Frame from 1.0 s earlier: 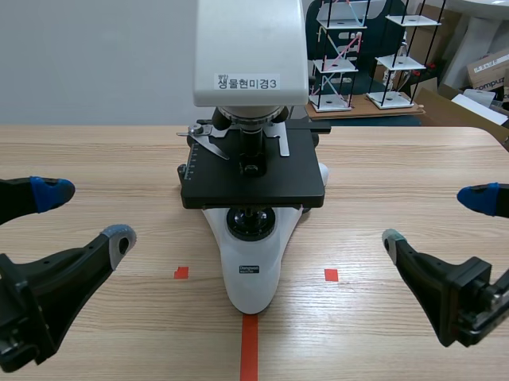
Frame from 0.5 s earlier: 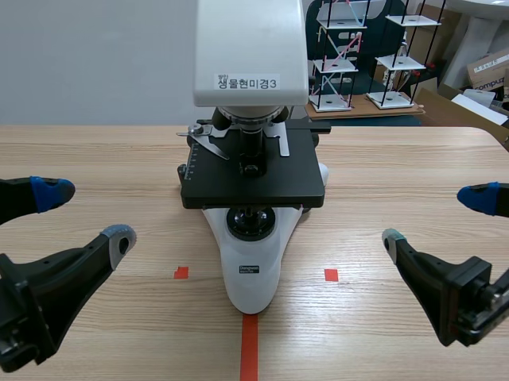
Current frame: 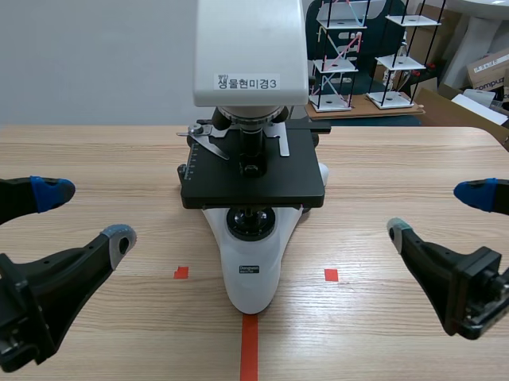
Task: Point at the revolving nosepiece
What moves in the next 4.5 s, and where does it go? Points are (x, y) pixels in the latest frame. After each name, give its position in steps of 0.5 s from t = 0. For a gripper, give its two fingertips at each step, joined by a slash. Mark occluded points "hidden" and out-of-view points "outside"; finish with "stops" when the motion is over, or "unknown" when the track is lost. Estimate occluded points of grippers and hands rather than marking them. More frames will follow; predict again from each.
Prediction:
right gripper: (455, 190)/(391, 222) (426, 174)/(421, 175) (406, 122)/(400, 122) (371, 106)/(365, 107) (341, 103)/(334, 106) (328, 100)/(323, 102) stops

